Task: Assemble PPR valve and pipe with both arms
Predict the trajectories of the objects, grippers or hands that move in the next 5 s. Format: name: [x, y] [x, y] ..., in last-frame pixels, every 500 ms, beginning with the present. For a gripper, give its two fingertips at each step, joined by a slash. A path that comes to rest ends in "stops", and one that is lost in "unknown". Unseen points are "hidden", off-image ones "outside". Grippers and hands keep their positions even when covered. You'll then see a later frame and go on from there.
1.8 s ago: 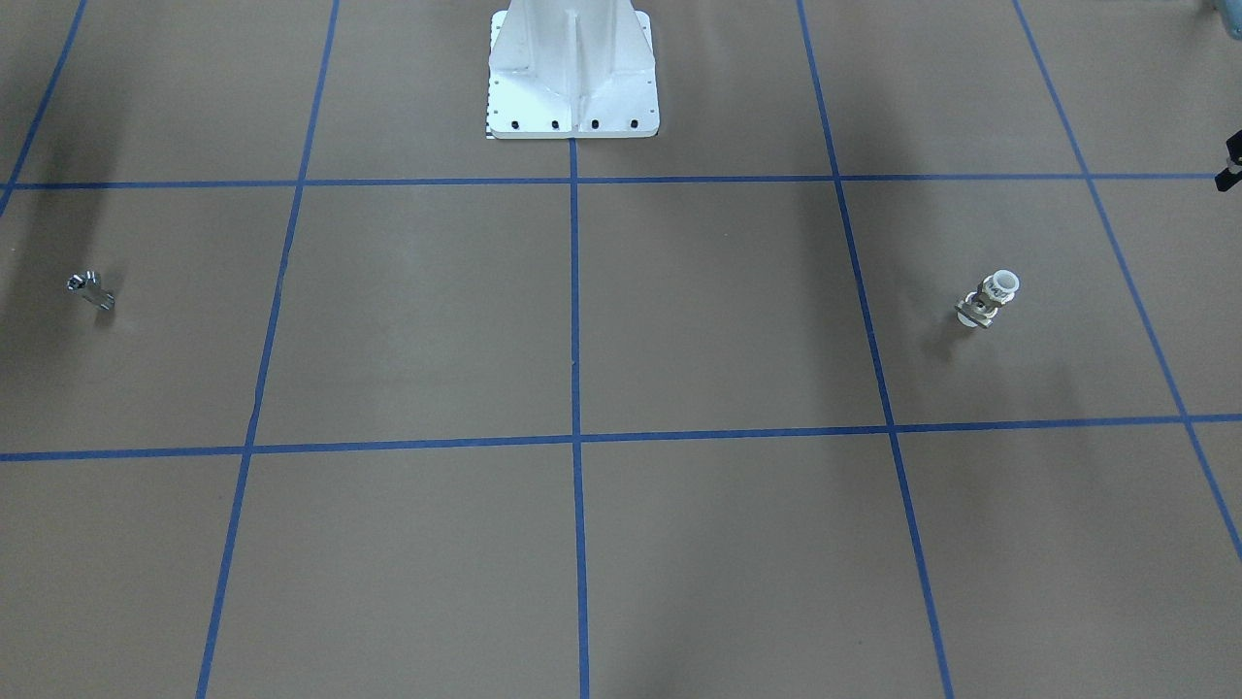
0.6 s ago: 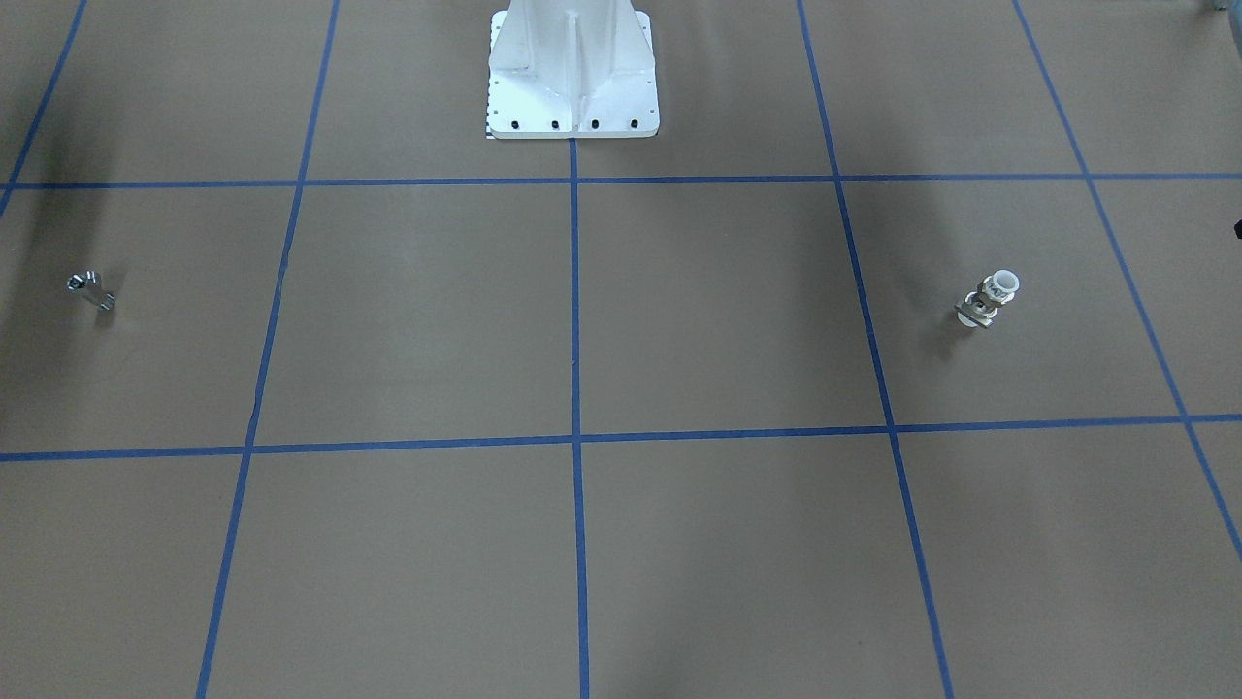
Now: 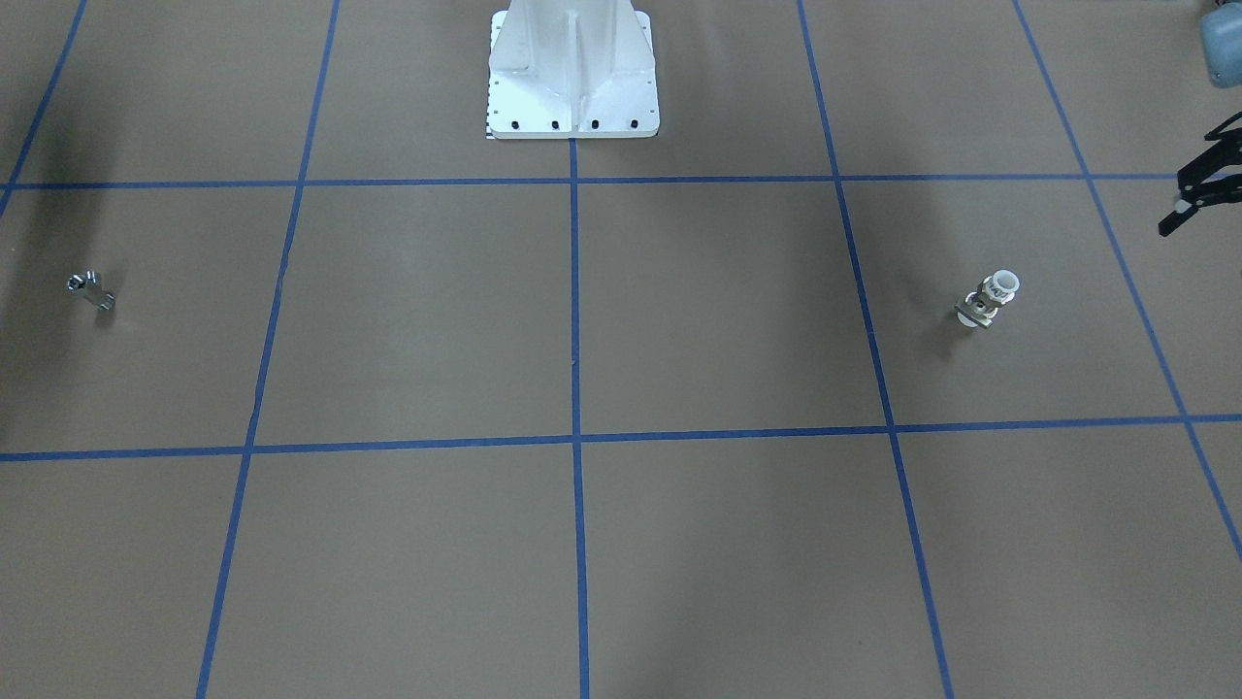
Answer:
white PPR valve: [988, 299] [988, 299] [988, 299] [988, 299] [987, 299] [983, 294] [979, 290] [933, 291] [797, 294] [638, 297] [604, 301]
robot's left gripper: outside/[1167, 236] [1085, 299]/[1016, 262] [1027, 300]/[962, 269] [1016, 299]/[956, 270] [1008, 307]/[951, 278] [1008, 309]/[960, 283] [991, 302]/[962, 285] [952, 298]/[919, 284] [820, 298]/[785, 288] [650, 292]/[616, 286] [597, 315]/[563, 311]

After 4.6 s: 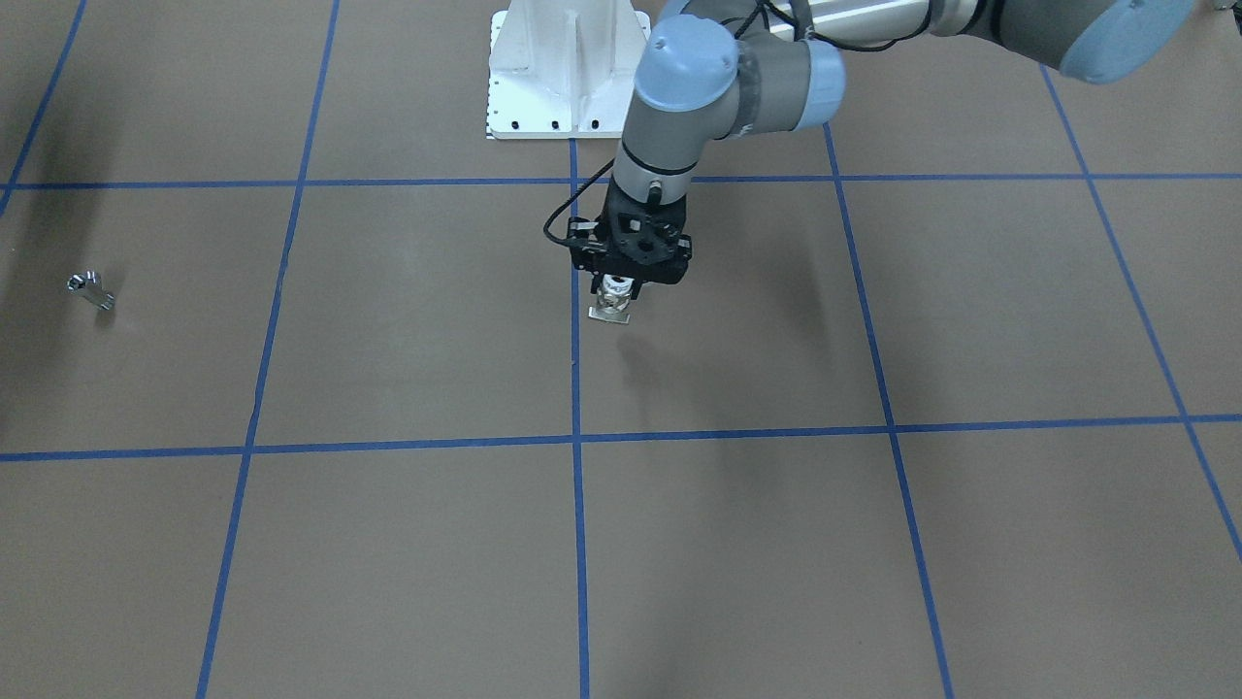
white PPR valve: [613, 297] [602, 302] [592, 306] [581, 310] stops
robot's left gripper: [632, 296]/[597, 291] [596, 313]/[562, 310] [594, 309]/[561, 306] [597, 309]/[558, 305] [602, 301]/[544, 292] [699, 257]/[621, 237] [947, 239]/[861, 203] outside/[1153, 218] outside/[1213, 221] stops
robot's right gripper: outside outside outside outside outside outside outside outside [19, 298]/outside [84, 308]/[9, 318] [110, 299]/[39, 308]

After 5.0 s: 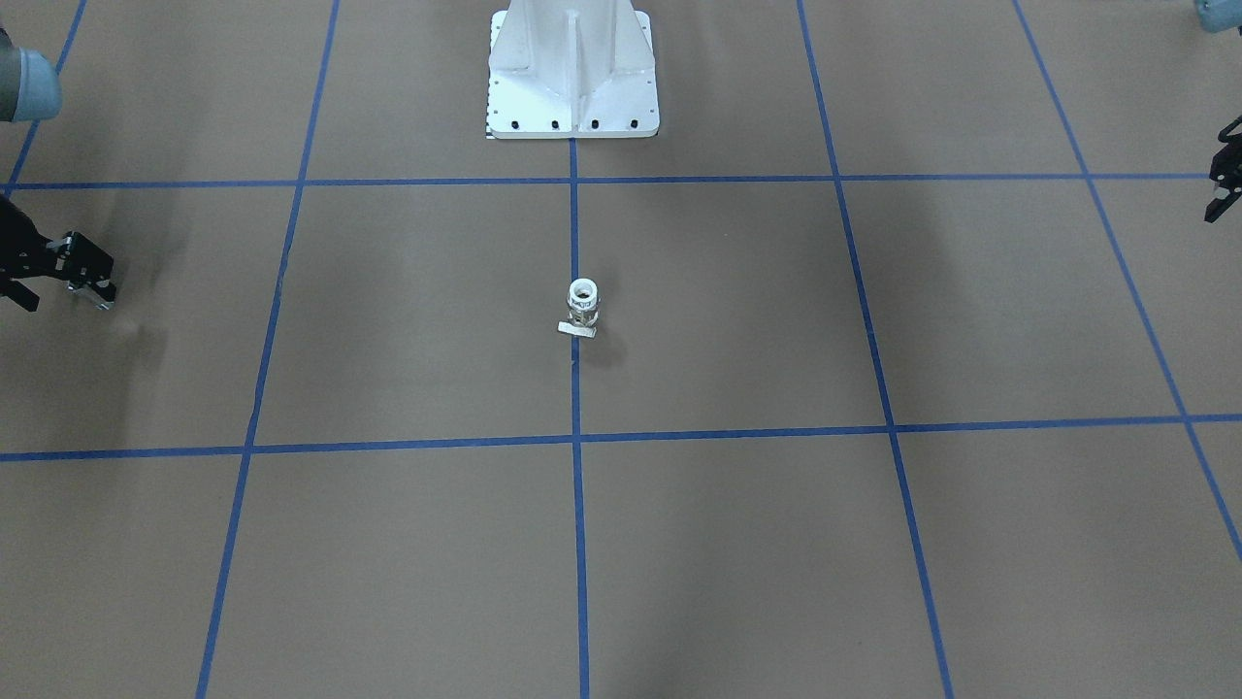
small metal pipe fitting: [89, 289] [92, 290] [95, 291] [118, 294] [158, 298] [291, 290] [441, 278] [582, 268] stops
robot's left gripper: outside/[1212, 220] outside/[1212, 219] outside/[1212, 219] outside/[1214, 224] outside/[1231, 228] outside stops
robot's right gripper: [110, 299]/[39, 308] [117, 291]/[53, 300] [104, 296]/[83, 299] [116, 294]/[95, 298] [162, 302]/[141, 306] [327, 284]/[303, 283] [503, 265]/[481, 258] [590, 279]/[570, 270] stops

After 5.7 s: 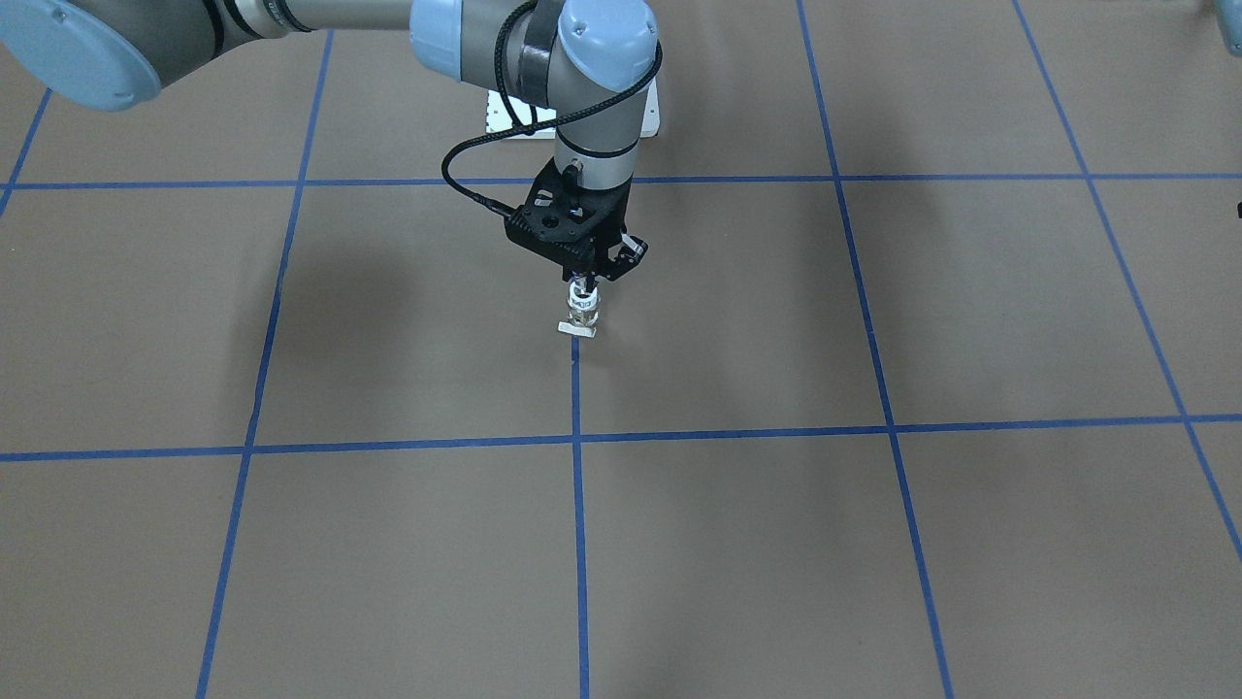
robot's right gripper: [589, 289]/[570, 280] [585, 292]/[566, 283] [586, 291]/[567, 282] [586, 289]/[567, 280] [585, 290]/[567, 281] [584, 293]/[565, 284] [587, 296]/[568, 287] [589, 297]/[570, 289] [606, 306]/[554, 284] [614, 304]/[545, 277] [506, 323]/[425, 293]

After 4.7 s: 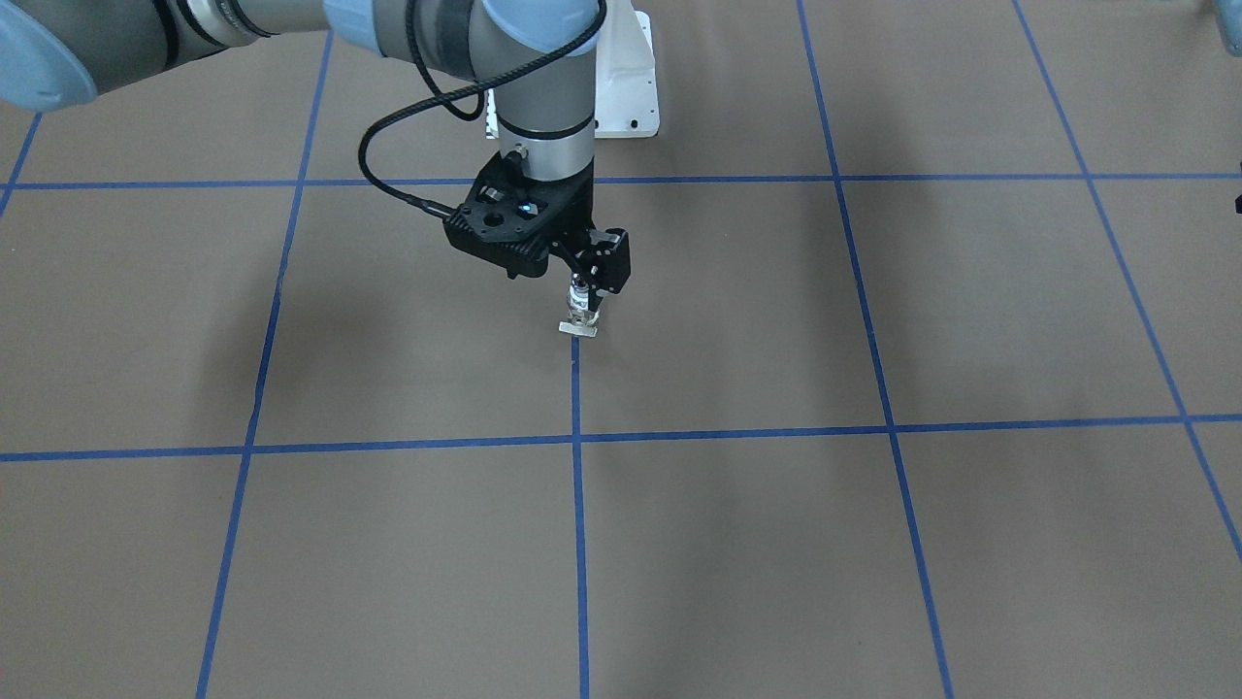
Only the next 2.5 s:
robot's right gripper: [591, 306]/[518, 277] [391, 342]/[304, 316] [122, 367]/[15, 359] outside outside outside

